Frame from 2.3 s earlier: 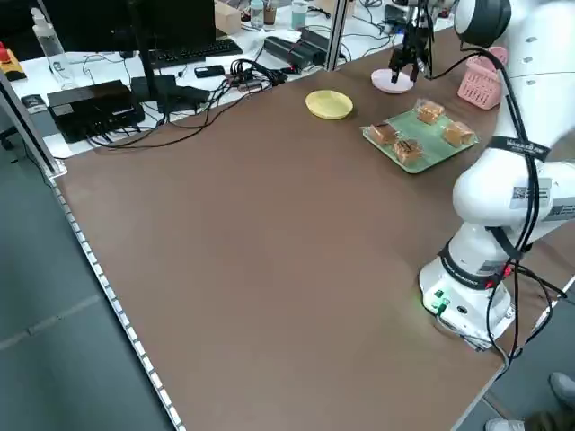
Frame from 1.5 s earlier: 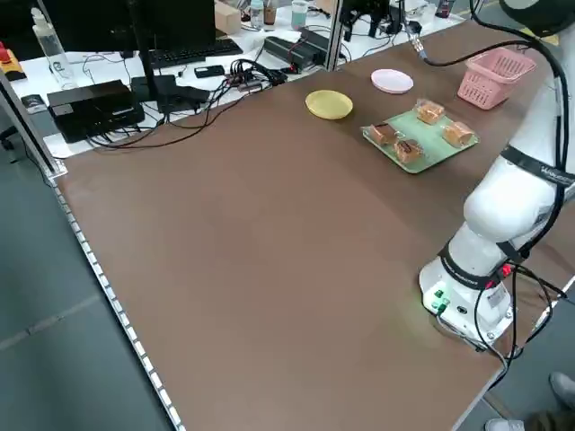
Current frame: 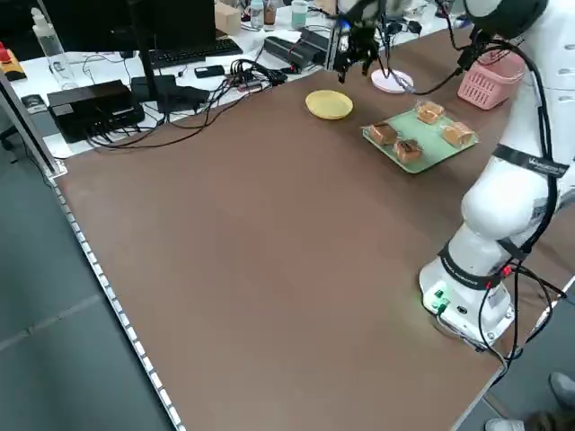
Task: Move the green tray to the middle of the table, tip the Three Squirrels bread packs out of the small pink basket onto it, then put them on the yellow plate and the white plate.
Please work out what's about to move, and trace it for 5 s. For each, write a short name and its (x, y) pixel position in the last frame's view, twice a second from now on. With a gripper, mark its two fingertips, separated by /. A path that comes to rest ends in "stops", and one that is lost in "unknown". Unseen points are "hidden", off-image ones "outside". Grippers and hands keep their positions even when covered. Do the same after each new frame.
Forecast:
wrapped bread pack: (382, 134) (382, 134) (382, 134) (382, 134) (382, 134) (381, 133) (380, 132) (373, 119) (349, 103) (334, 95) (331, 98)
wrapped bread pack: (429, 112) (429, 112) (429, 112) (430, 113) (431, 113) (429, 109) (427, 104) (417, 68) (402, 68) (393, 70) (391, 74)
left gripper: (341, 82)/(365, 75) (355, 101)/(379, 96) (369, 121)/(393, 117) (372, 130)/(396, 126) (372, 136)/(395, 133) (373, 135)/(393, 130) (375, 133)/(390, 127) (372, 120)/(385, 115) (347, 104)/(359, 99) (331, 94)/(343, 89) (328, 96)/(342, 91)
right gripper: (457, 70)/(472, 69) (445, 82)/(460, 81) (433, 94)/(449, 93) (428, 104)/(443, 101) (424, 113)/(439, 108) (424, 109)/(436, 105) (423, 105)/(433, 101) (413, 68)/(423, 65) (400, 69)/(409, 65) (391, 69)/(401, 65) (391, 69)/(403, 68)

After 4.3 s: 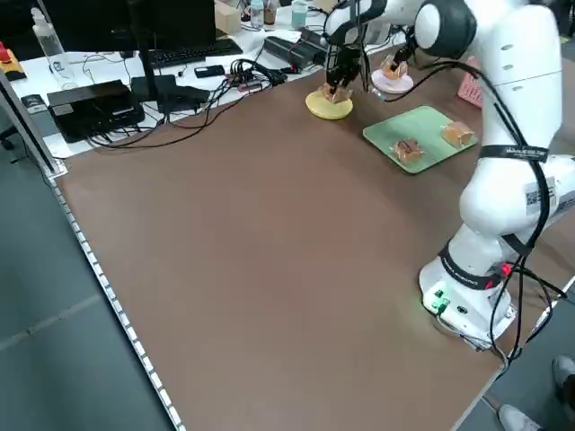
wrapped bread pack: (407, 151) (407, 151) (407, 151) (407, 151) (407, 151) (407, 151) (408, 151) (409, 151) (408, 147) (390, 125) (371, 103)
wrapped bread pack: (458, 134) (458, 134) (458, 134) (458, 134) (458, 134) (458, 134) (459, 134) (460, 135) (458, 129) (442, 101) (427, 73)
left gripper: (332, 93)/(343, 89) (329, 95)/(342, 90) (327, 97)/(342, 91) (350, 111)/(367, 105) (379, 127)/(400, 122) (402, 142)/(426, 136) (402, 145)/(425, 140) (401, 148)/(423, 145) (396, 148)/(417, 144) (379, 126)/(397, 122) (362, 104)/(377, 99)
right gripper: (392, 69)/(401, 65) (391, 69)/(402, 67) (390, 69)/(404, 69) (409, 80)/(424, 79) (433, 93)/(450, 91) (452, 108)/(470, 104) (450, 125)/(469, 119) (449, 136)/(467, 129) (447, 132)/(463, 126) (433, 103)/(447, 98) (419, 74)/(431, 70)

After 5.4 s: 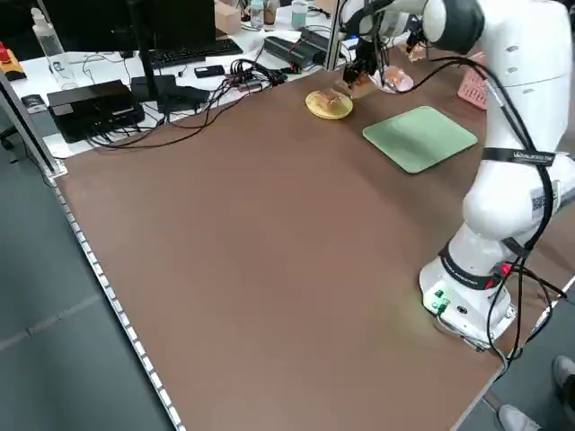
wrapped bread pack: (357, 86) (348, 88) (340, 89) (333, 91) (333, 92) (333, 94) (332, 89) (331, 81) (330, 78) (330, 82) (330, 86)
wrapped bread pack: (414, 51) (407, 56) (399, 61) (393, 66) stops
left gripper: (348, 86)/(360, 82) (341, 88)/(353, 84) (334, 90)/(346, 86) (328, 92)/(341, 87) (325, 94)/(342, 89) (323, 95)/(344, 90) (322, 90)/(343, 85) (320, 80)/(341, 74) (319, 76)/(340, 70) (320, 81)/(341, 75) (320, 85)/(342, 81)
right gripper: (408, 50)/(419, 48) (401, 57)/(412, 53) (395, 63)/(406, 59) (390, 68)/(401, 64) (389, 68)/(401, 64) (388, 68)/(401, 65) (389, 67)/(403, 64) (391, 64)/(406, 63) stops

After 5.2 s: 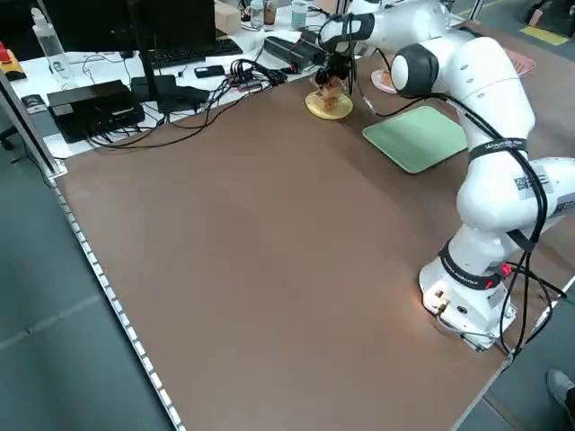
left gripper: (321, 87)/(342, 83) (321, 90)/(344, 84) (319, 93)/(342, 87) (319, 92)/(341, 86) (318, 89)/(340, 84) (318, 87)/(339, 83) (319, 86)/(339, 83) (320, 85)/(340, 83) (322, 71)/(342, 68) (325, 53)/(345, 50) outside
right gripper: (394, 66)/(409, 65) (394, 65)/(409, 64) (394, 65)/(409, 64) (394, 64)/(409, 63) (394, 63)/(409, 63) (394, 63)/(409, 62) (394, 62)/(409, 61) (394, 60)/(410, 60) (399, 45)/(414, 44) (404, 27)/(420, 26) outside

